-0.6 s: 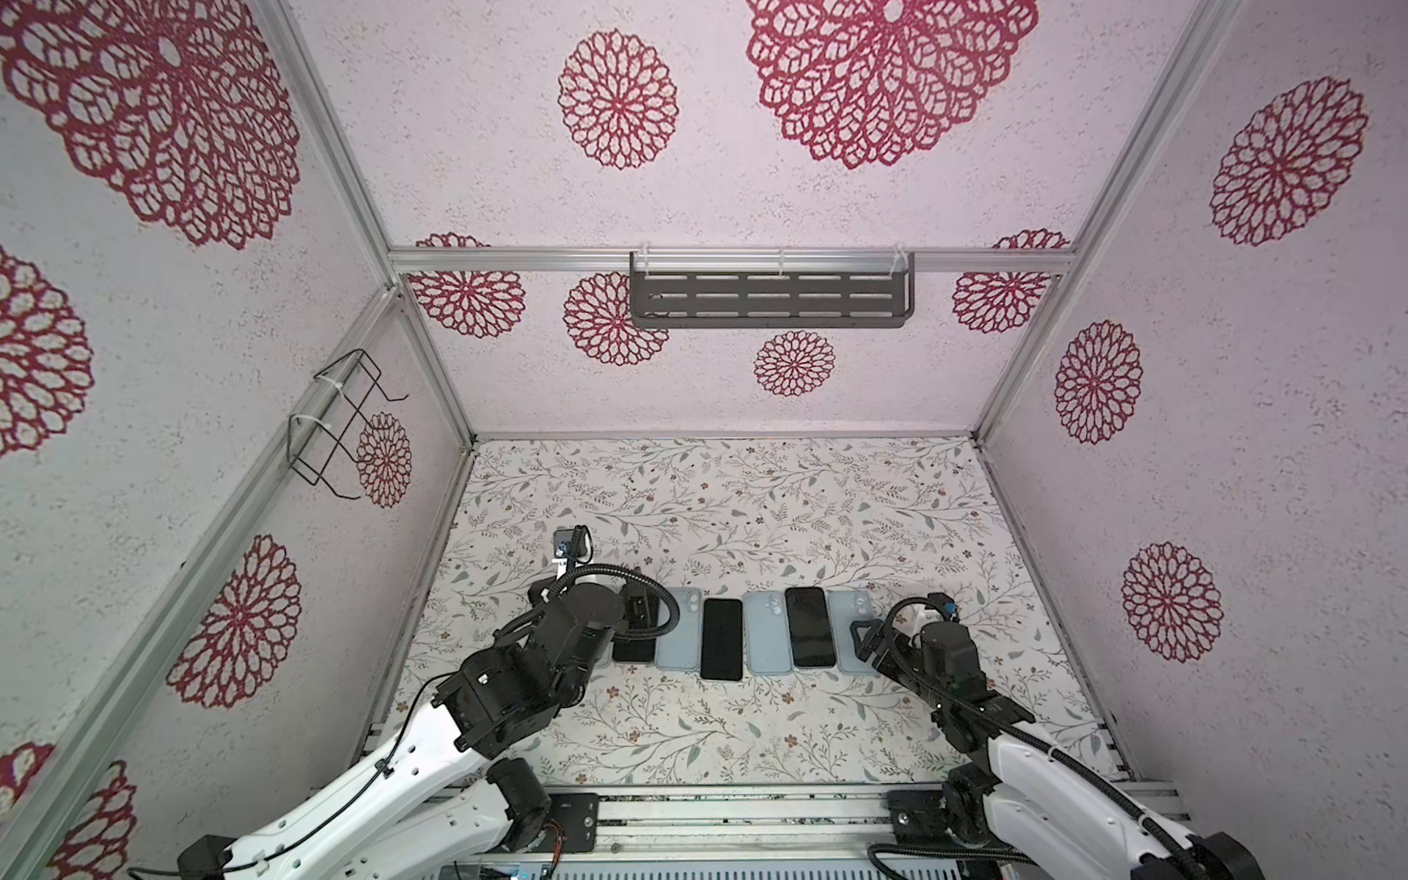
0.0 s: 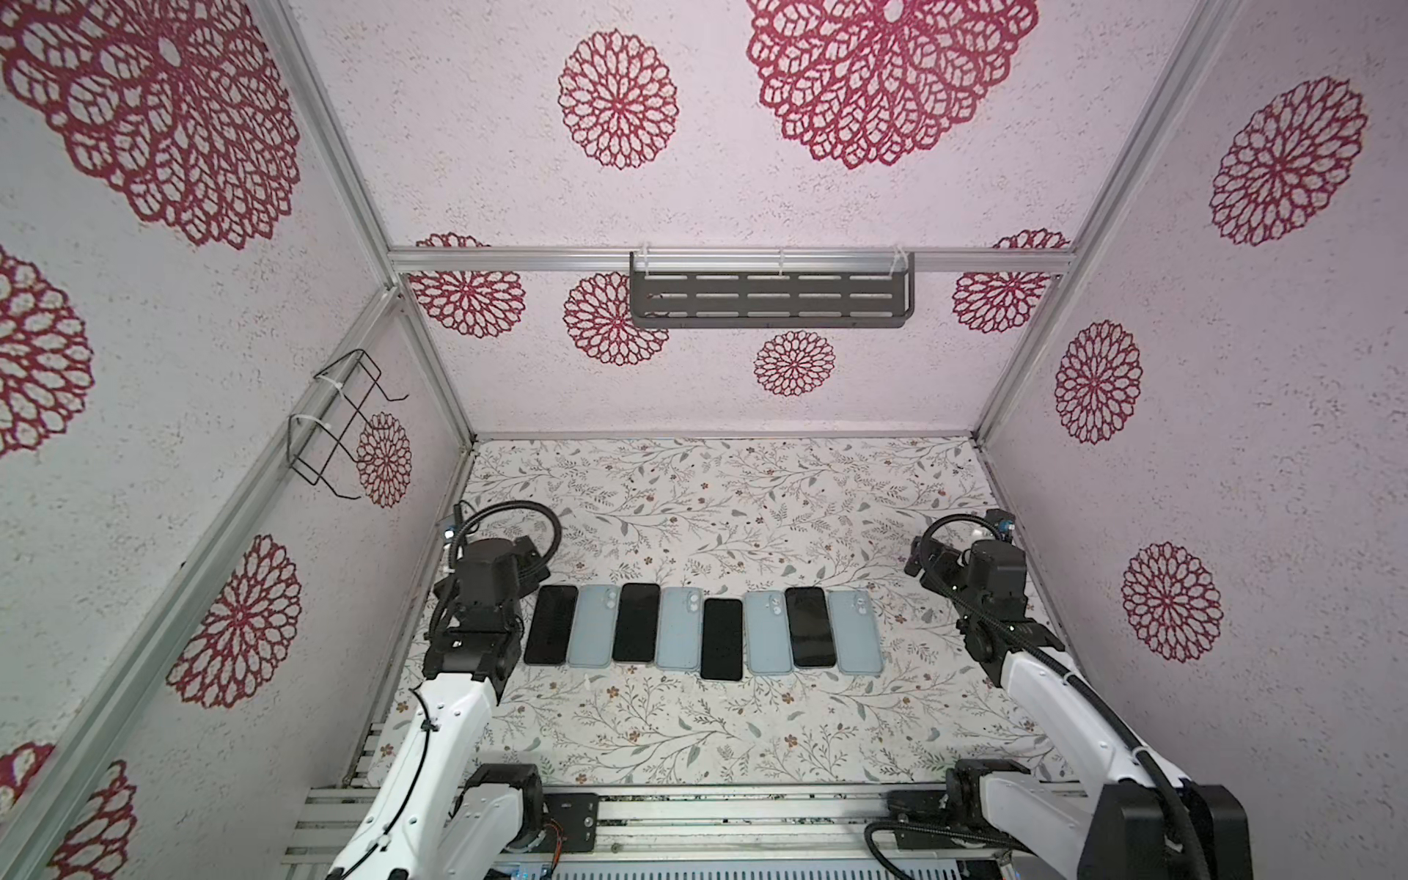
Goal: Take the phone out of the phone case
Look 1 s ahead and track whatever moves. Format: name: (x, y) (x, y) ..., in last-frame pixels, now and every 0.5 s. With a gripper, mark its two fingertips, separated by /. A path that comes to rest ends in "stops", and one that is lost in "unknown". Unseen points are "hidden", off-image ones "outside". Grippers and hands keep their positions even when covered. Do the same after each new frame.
robot's left gripper: (466, 574)/(523, 544) (473, 595)/(526, 574) (477, 547)/(530, 531)
robot's right gripper: (916, 541)/(967, 563) (918, 582)/(974, 595) (921, 552)/(978, 566)

